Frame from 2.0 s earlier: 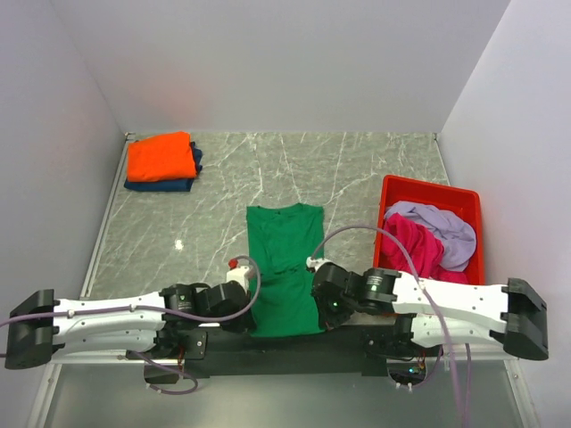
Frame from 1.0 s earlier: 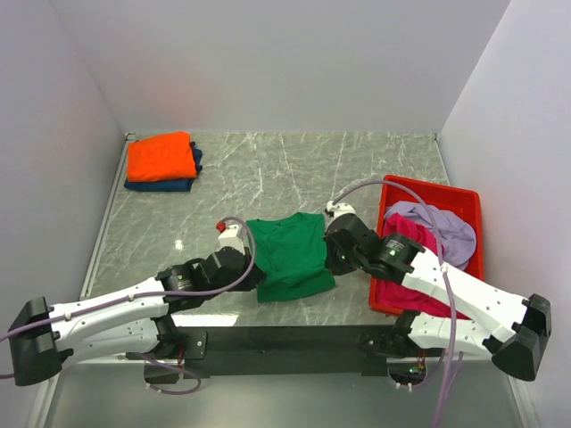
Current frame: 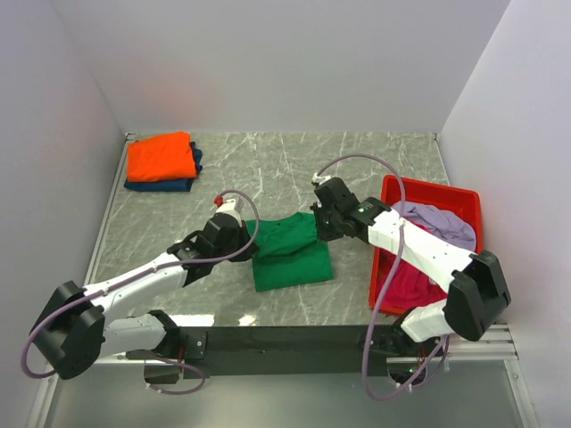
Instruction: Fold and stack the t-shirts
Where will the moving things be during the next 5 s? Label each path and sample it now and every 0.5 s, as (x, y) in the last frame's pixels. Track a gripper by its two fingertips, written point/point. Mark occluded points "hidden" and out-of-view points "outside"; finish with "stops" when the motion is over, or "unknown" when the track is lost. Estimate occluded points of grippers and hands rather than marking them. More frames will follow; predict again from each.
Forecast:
green t-shirt: (291, 252) (290, 251) (289, 250) (289, 250) (289, 250) (290, 250) (291, 251) (291, 251) (290, 251) (288, 250) (270, 237)
robot's left gripper: (257, 248)/(257, 248) (257, 240)/(257, 240) (239, 233)/(262, 229) (261, 236)/(288, 236) (276, 260)/(302, 263) (281, 264)/(307, 266) (258, 255)/(286, 252) (243, 273)/(266, 265) (262, 265)/(280, 256) (267, 262)/(271, 260) (249, 233)/(249, 233)
robot's right gripper: (320, 235)/(320, 235) (317, 228)/(317, 228) (311, 223)/(320, 221) (302, 221)/(313, 219) (301, 238)/(312, 236) (311, 226)/(322, 226) (310, 221)/(322, 219) (307, 252)/(318, 250) (306, 252)/(317, 250) (304, 254)/(315, 251) (301, 251)/(312, 249)

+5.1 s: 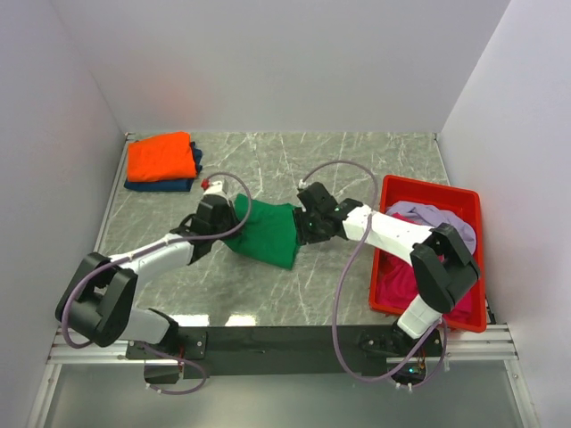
green t-shirt: (264, 232) (264, 226) (271, 234) (269, 237) (269, 237) (269, 236) (264, 231) (257, 223) (238, 192) (212, 150) (193, 139)
robot's left gripper: (241, 225)/(241, 225) (244, 217)/(244, 217) (251, 244)/(251, 244) (224, 243)/(246, 236) (222, 247)/(245, 238) (240, 242)/(258, 233) (255, 239)/(268, 233) (249, 228)/(250, 228) (222, 179)/(222, 179) (206, 142)/(206, 142) (176, 128)/(177, 128)
robot's right gripper: (299, 242)/(310, 240) (305, 230)/(316, 229) (305, 230)/(316, 229) (289, 228)/(300, 226) (281, 241)/(291, 238) (281, 242)/(291, 239) (281, 243)/(291, 240) (288, 243)/(298, 241) (292, 232)/(303, 230) (294, 237)/(304, 235) (294, 239)/(304, 236)

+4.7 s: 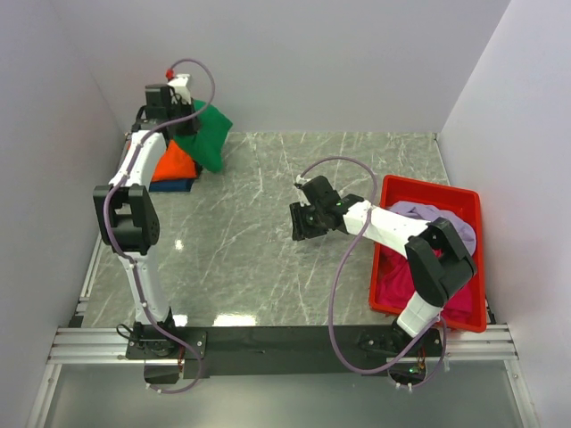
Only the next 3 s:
green t-shirt: (203, 136) (187, 140) (171, 145) (160, 148) stops
robot's left gripper: (199, 126)/(200, 126) (170, 134)/(170, 134) (155, 137)/(155, 136) (138, 145)/(138, 145) (137, 155)/(152, 148) (116, 165)/(140, 149) (162, 191)/(190, 176)
robot's right gripper: (294, 238)/(304, 235) (294, 239)/(304, 236) (292, 239)/(302, 236) (292, 240)/(302, 237) (292, 239)/(302, 237) (293, 235)/(303, 233) (301, 227)/(312, 224)

